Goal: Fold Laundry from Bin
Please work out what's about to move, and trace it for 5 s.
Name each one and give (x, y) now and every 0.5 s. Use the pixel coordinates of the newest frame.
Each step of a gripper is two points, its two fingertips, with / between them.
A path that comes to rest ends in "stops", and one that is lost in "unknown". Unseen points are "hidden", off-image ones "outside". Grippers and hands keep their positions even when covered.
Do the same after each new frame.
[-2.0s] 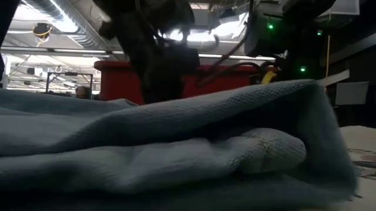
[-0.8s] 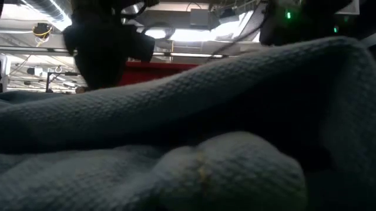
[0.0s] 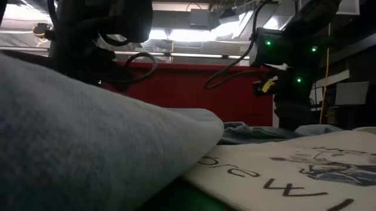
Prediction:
left gripper: (85, 126)/(93, 124) (91, 95)/(97, 91) (164, 77)/(169, 74) (210, 97)/(214, 93) (206, 108)/(217, 100) (201, 119)/(219, 107) (197, 130)/(222, 114) (178, 129)/(200, 120) (172, 130)/(192, 124) stops
right gripper: (287, 138)/(293, 138) (270, 110)/(273, 108) (256, 90)/(261, 89) (256, 80)/(261, 80) (260, 78)/(264, 77) (264, 75)/(268, 74) (267, 72)/(271, 71) (296, 97)/(301, 96) (320, 133)/(325, 133) (317, 133)/(322, 132) (311, 128)/(316, 127)

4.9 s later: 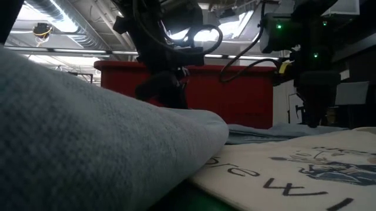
blue denim jeans: (236, 134) (236, 134) (236, 134) (236, 134) (236, 134) (236, 134) (236, 134) (234, 132) (221, 125) (208, 117) (183, 110)
left gripper: (175, 130)/(194, 124) (179, 102)/(190, 98) (156, 77)/(162, 77) (110, 69)/(121, 71) (65, 60)/(79, 66) (94, 77)/(98, 75) (92, 85)/(96, 82) (95, 83)/(99, 80) (106, 70)/(110, 67) (118, 58)/(122, 54) (104, 41)/(108, 38)
right gripper: (310, 128)/(316, 127) (302, 118)/(308, 117) (299, 113)/(305, 111) (305, 116)/(312, 114) (310, 120)/(318, 117) (305, 128)/(323, 129) (304, 129)/(323, 135) (292, 119)/(313, 128) (263, 86)/(277, 93) (233, 53)/(241, 58) (169, 30)/(175, 37)

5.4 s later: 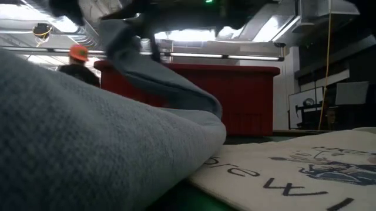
blue denim jeans: (157, 104) (142, 113) (135, 116) (128, 118) (128, 119) (128, 119) (128, 119) (128, 119) (129, 120) hidden (134, 125)
left gripper: (80, 26)/(84, 23) (62, 27)/(67, 25) (64, 33)/(68, 30) (64, 35)/(69, 32) (65, 35)/(69, 33) (65, 35)/(69, 33) (61, 33)/(66, 30) (45, 38)/(50, 36) (21, 91)/(28, 88) (15, 114)/(24, 112) (36, 82)/(43, 80)
right gripper: (100, 19)/(107, 27) (67, 56)/(80, 70) (57, 66)/(72, 81) (36, 67)/(54, 83) (40, 72)/(55, 85) (45, 69)/(59, 85) (46, 40)/(59, 54) (136, 77)/(143, 78) (164, 107)/(171, 107) (179, 125)/(186, 125) (170, 83)/(178, 83)

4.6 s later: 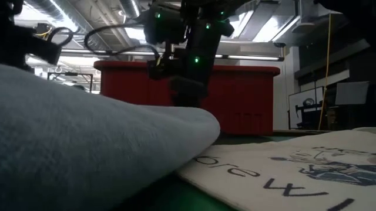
left gripper: (15, 117)/(23, 115) (39, 77)/(46, 75) (55, 107)/(65, 104) (64, 112)/(74, 110) (71, 108)/(79, 105) (71, 104)/(78, 101) (59, 102)/(65, 99) (47, 100)/(53, 97) outside outside outside
right gripper: (181, 128)/(188, 128) (169, 76)/(176, 77) (174, 107)/(181, 107) (175, 110)/(182, 110) (175, 99)/(181, 99) (175, 92)/(180, 93) (173, 92)/(179, 94) (172, 92)/(178, 95) (177, 87)/(182, 91) (175, 67)/(191, 66) (171, 80)/(197, 82)

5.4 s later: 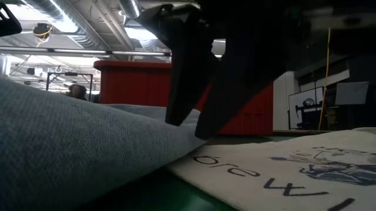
folded light blue jeans: (79, 143) (80, 139) (82, 134) (83, 130) (181, 128) (188, 152) (188, 155) stops
right gripper: (172, 124)/(201, 139) (177, 127)/(200, 141) (183, 131)/(198, 142) (188, 134)/(197, 144) (257, 73)/(268, 78) (262, 106)/(279, 111) (266, 110)/(301, 114) outside outside outside outside

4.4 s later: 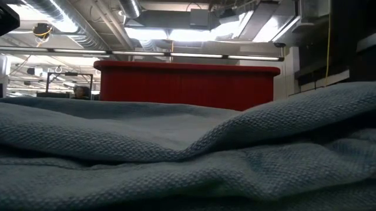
right gripper: outside outside outside (323, 94)/(330, 94) (323, 95)/(331, 96) (323, 98)/(331, 99) (322, 106)/(330, 108) (321, 112)/(330, 113) (325, 120)/(334, 121) (331, 132)/(342, 133) (338, 144)/(350, 145)

